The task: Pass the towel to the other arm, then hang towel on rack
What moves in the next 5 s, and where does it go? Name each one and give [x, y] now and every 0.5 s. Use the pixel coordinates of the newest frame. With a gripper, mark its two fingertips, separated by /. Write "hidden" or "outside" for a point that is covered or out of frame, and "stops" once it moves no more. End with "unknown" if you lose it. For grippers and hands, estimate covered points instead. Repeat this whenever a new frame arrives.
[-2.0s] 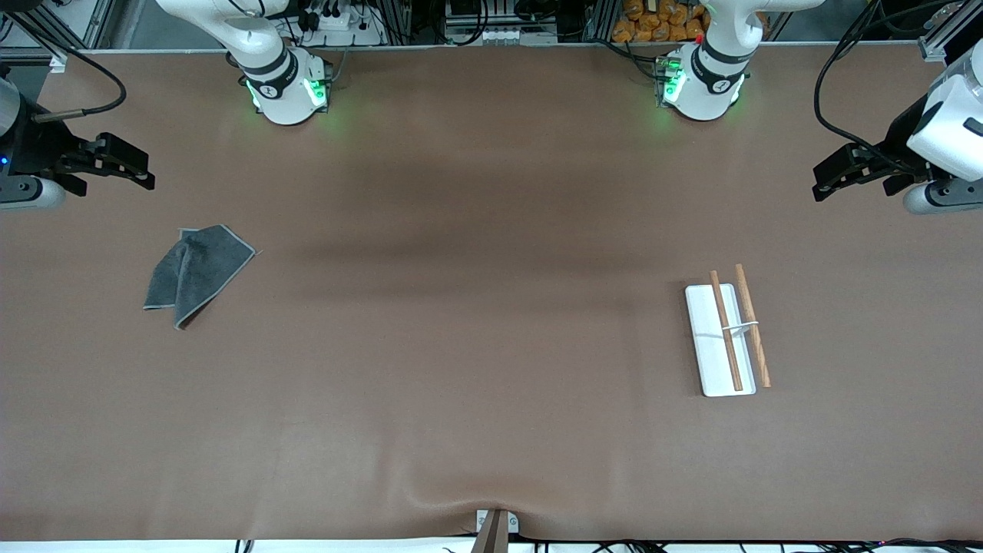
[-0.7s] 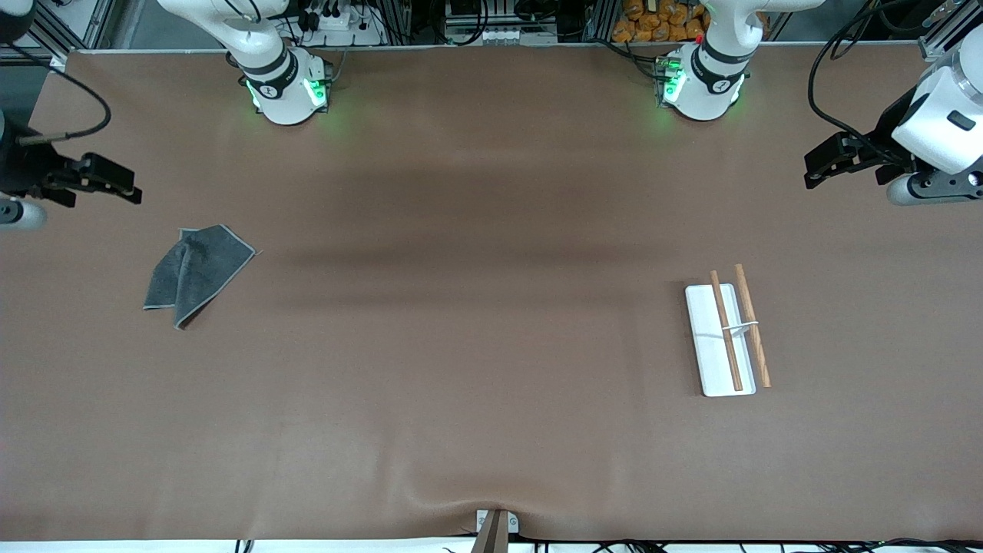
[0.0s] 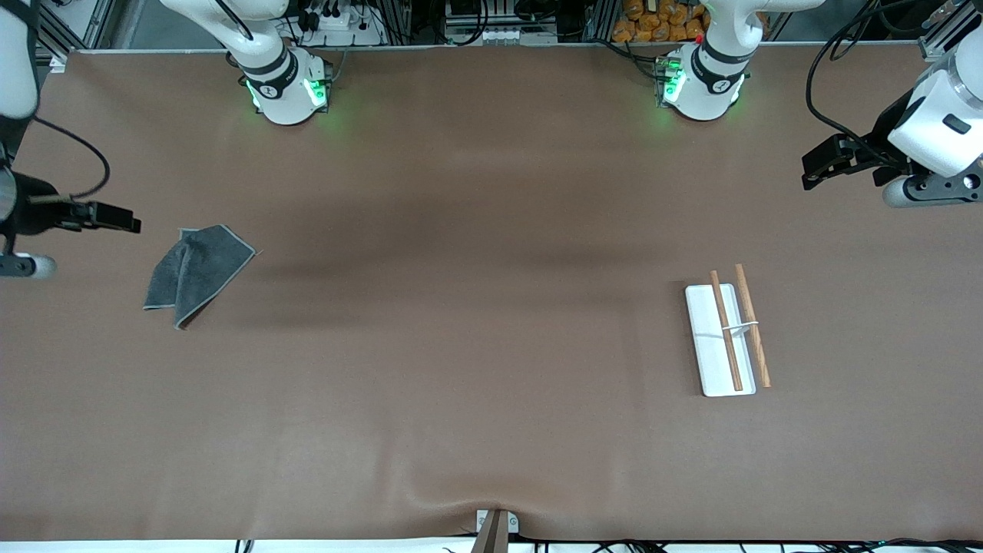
grey and purple towel: [198, 272] [198, 272] [198, 272] [198, 272] [198, 272] [198, 272] [198, 272] [198, 271] [201, 267] [216, 260] [262, 249]
robot's right gripper: [84, 226]/[138, 228] [104, 252]/[154, 250] [123, 262]/[165, 256] [135, 269]/[169, 261] [147, 274]/[174, 267] [159, 276]/[180, 271] [169, 275]/[187, 271] [177, 274]/[181, 273] [184, 266]/[184, 266] [191, 254]/[192, 254] [237, 238]/[238, 238]

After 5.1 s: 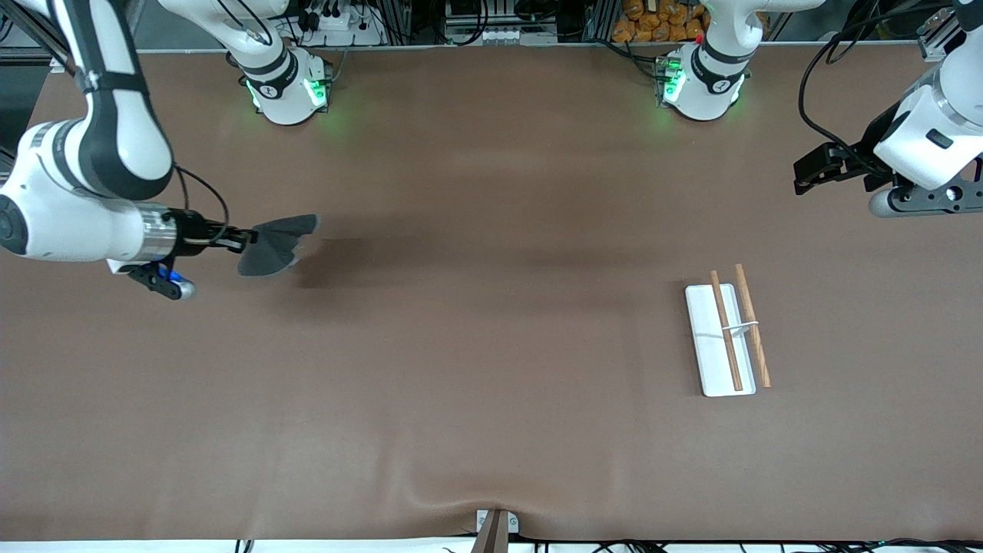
grey and purple towel: [275, 246] [358, 237] [427, 232] [484, 242] [508, 251] [508, 254] [509, 255] [511, 255] [560, 277] [615, 302] [663, 320]
robot's left gripper: [799, 190]/[863, 186] [751, 192]/[814, 193] [654, 224]/[708, 225] [594, 243]/[637, 238] [565, 268]/[601, 251] [545, 285]/[575, 257] [531, 287]/[555, 257] [542, 289]/[557, 267] [552, 282]/[553, 281] [608, 304]/[609, 303] [675, 310]/[676, 309]
robot's right gripper: [253, 235]/[254, 236] [338, 221]/[338, 222] [409, 210]/[410, 211] [491, 219]/[491, 220] [504, 227]/[504, 229] [507, 232]/[507, 233] [510, 233]/[510, 234] [510, 233]/[510, 234] [510, 233]/[510, 234] [510, 220]/[509, 248] [488, 209]/[488, 265]

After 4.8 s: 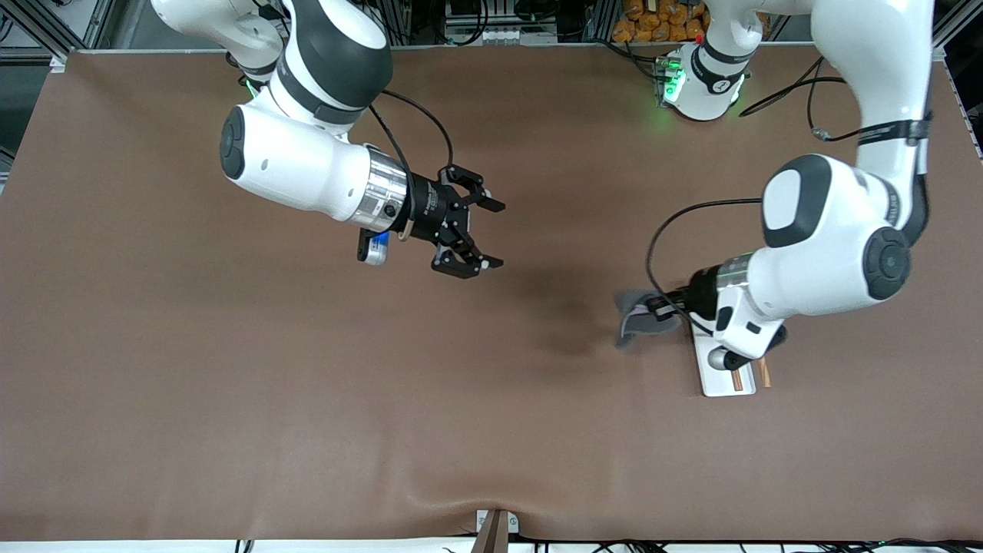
grey and purple towel: [644, 315] [681, 323] [689, 319] [704, 333] [724, 329] [744, 325] [739, 325] stops
robot's left gripper: [646, 305]/[647, 305] [693, 313]/[695, 313] [713, 320]/[715, 320] [737, 323]/[739, 323] [781, 318]/[782, 319] [801, 311]/[802, 312] [787, 306]/[813, 317] [789, 305]/[831, 321] [805, 280]/[864, 286] [809, 234]/[874, 240] [810, 215]/[877, 219]
robot's right gripper: [502, 212]/[501, 261] [455, 204]/[461, 260] [371, 200]/[393, 247] [285, 207]/[324, 237] [191, 215]/[250, 225] [112, 226]/[175, 227] [100, 208]/[159, 210] [60, 210]/[122, 215] [56, 208]/[121, 212] [76, 204]/[141, 205] [69, 197]/[135, 199]

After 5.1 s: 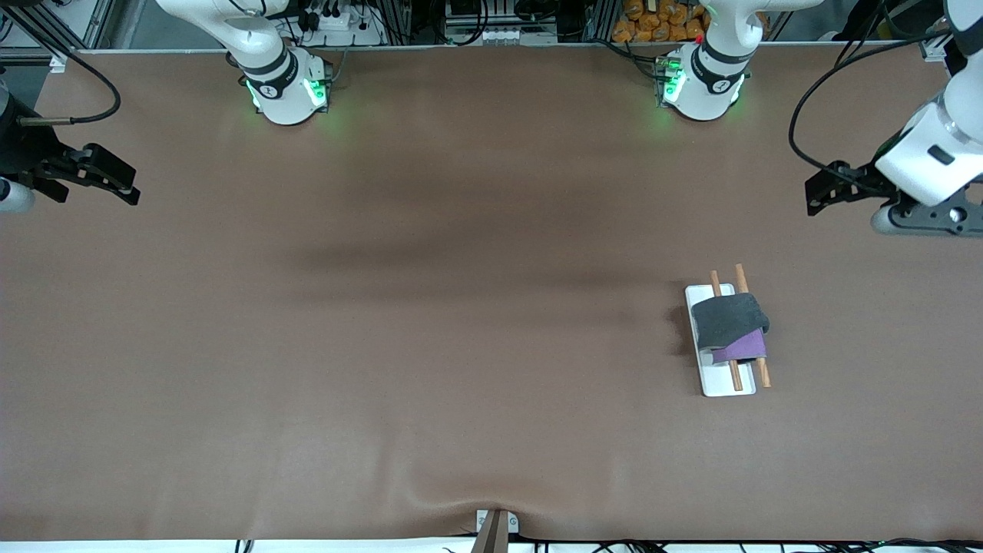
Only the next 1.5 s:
robot's left gripper: [811, 211]/[879, 214] [838, 186]/[904, 184] [829, 184]/[894, 182] [824, 179]/[890, 178]

